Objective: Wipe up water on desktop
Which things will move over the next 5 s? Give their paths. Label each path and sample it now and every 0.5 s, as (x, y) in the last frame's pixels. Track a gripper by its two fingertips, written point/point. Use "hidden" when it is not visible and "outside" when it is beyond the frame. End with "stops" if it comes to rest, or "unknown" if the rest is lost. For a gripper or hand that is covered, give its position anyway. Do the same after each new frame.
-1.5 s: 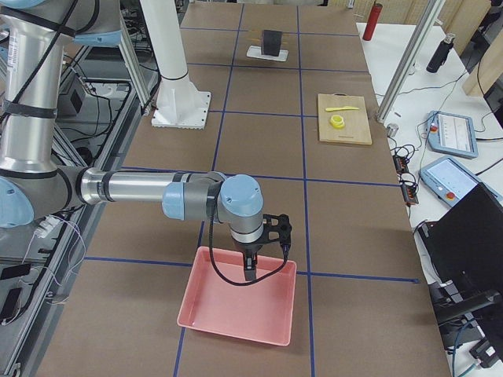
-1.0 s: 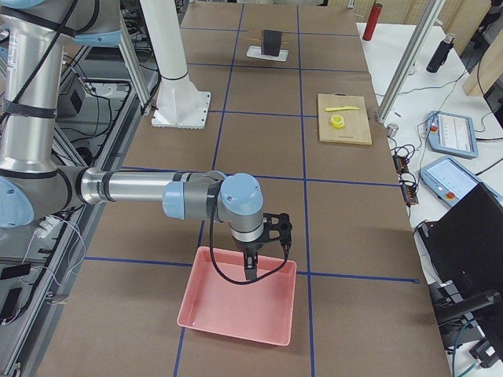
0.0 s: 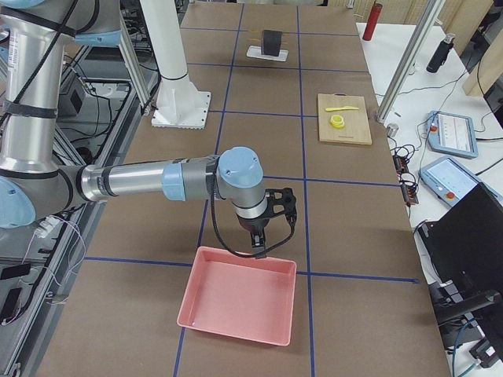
dark grey cloth: (271, 42) (271, 42) (271, 42) (271, 42) (271, 42) (271, 42) (271, 42) (271, 42) (273, 41) (276, 40) (289, 41)
robot's left gripper: outside outside outside (288, 6)/(285, 11) (280, 25)/(277, 28) (278, 31)/(276, 34) (277, 33)/(276, 34) (277, 34)/(276, 35) (277, 34)/(276, 34) (282, 29)/(282, 29) (295, 24)/(295, 24)
robot's right gripper: (259, 226)/(263, 254) (259, 221)/(265, 249) (266, 210)/(269, 237) (271, 201)/(273, 227) (271, 201)/(273, 227) (271, 202)/(273, 228) (271, 202)/(273, 228) (271, 202)/(274, 228) (271, 202)/(274, 228) (274, 197)/(277, 222) (284, 173)/(290, 196)

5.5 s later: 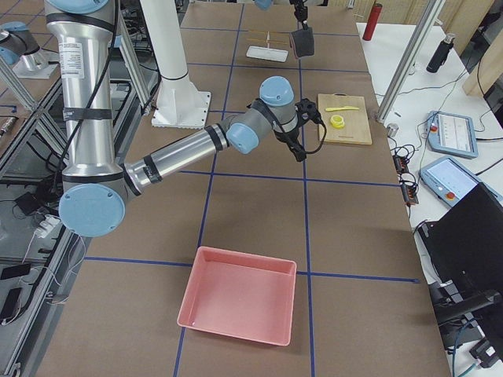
dark grey cloth: (303, 42) (300, 54) (297, 66) (294, 75) (287, 75) (281, 76) (280, 76) (281, 80) (283, 86) (285, 93) (291, 103)
robot's left gripper: (306, 31)/(306, 31) (308, 51)/(308, 51) (301, 60)/(302, 60) (299, 60)/(299, 60) (291, 62)/(291, 62) (282, 62)/(283, 62) (282, 62)/(282, 62) (282, 63)/(282, 62) (281, 63)/(284, 62) (278, 62)/(285, 59) (283, 54)/(284, 58)
robot's right gripper: (286, 141)/(299, 159) (284, 117)/(299, 131) (283, 103)/(298, 112) (274, 96)/(288, 102) (268, 92)/(281, 97) (268, 92)/(280, 97) (274, 94)/(278, 96) (276, 95)/(277, 95) (280, 94)/(280, 94) (287, 91)/(288, 91) (295, 95)/(295, 95)

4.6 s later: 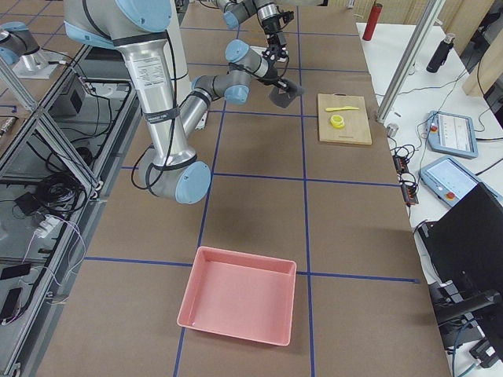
dark grey cloth: (285, 93) (292, 104) (298, 114) (299, 128) (296, 146) (293, 163) (284, 195) (277, 210) (275, 183) (274, 157) (270, 166)
robot's left gripper: (279, 62)/(285, 59) (284, 52)/(284, 57) (290, 29)/(286, 40) (295, 2)/(291, 12) outside outside stops
robot's right gripper: (288, 90)/(289, 91) (296, 96)/(296, 97) (302, 111)/(303, 111) (305, 123)/(305, 124) (303, 138)/(304, 139) (293, 160)/(294, 161) (274, 200)/(274, 201) (283, 213)/(283, 213) (281, 173)/(281, 174) (276, 140)/(276, 140) (271, 163)/(271, 164)

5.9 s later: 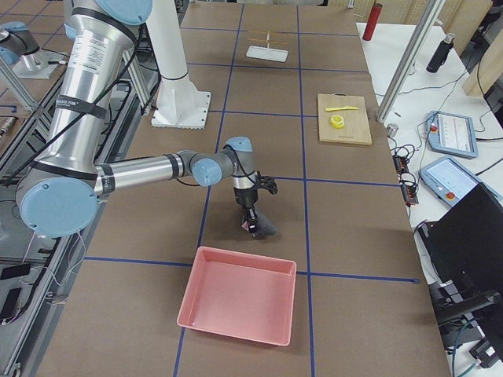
dark grey cloth: (260, 225) (259, 191) (257, 159) (249, 144) (245, 171) (240, 200) (239, 213) (242, 206) (240, 172) (239, 140) (251, 150)
robot's right gripper: (252, 232)/(252, 232) (262, 200)/(263, 200) (257, 150)/(257, 150) (249, 138)/(249, 138) (240, 168)/(240, 168) (233, 206)/(233, 206) (230, 227)/(230, 228) (241, 205)/(241, 205) (240, 170)/(240, 170) (238, 128)/(238, 128) (248, 117)/(248, 118)

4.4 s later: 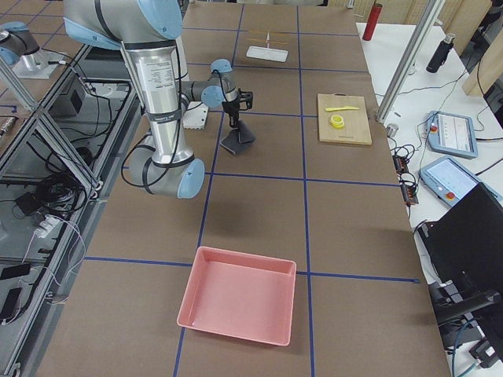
dark grey cloth: (237, 138) (249, 149) (261, 159) (272, 169) (252, 218) (220, 264) (206, 289) (211, 291) (215, 292) (217, 293) (217, 296)
robot's right gripper: (238, 133)/(238, 133) (246, 117)/(246, 117) (262, 130)/(262, 131) (268, 165)/(268, 165) (247, 213)/(247, 213) (204, 267)/(204, 268) (190, 285)/(190, 286) (209, 283)/(210, 284) (212, 287)/(212, 288) (201, 288)/(201, 289) (201, 278)/(204, 290)

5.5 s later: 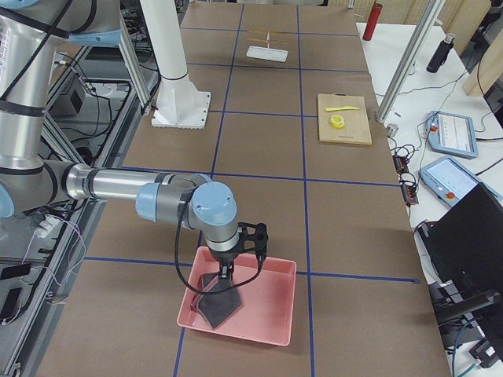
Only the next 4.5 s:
robot's right gripper: (232, 252)/(230, 283) (264, 226)/(261, 253) (268, 222)/(266, 248) (262, 232)/(263, 257) (256, 236)/(257, 262) (256, 232)/(256, 258) (257, 228)/(258, 254) (257, 225)/(258, 251) stops

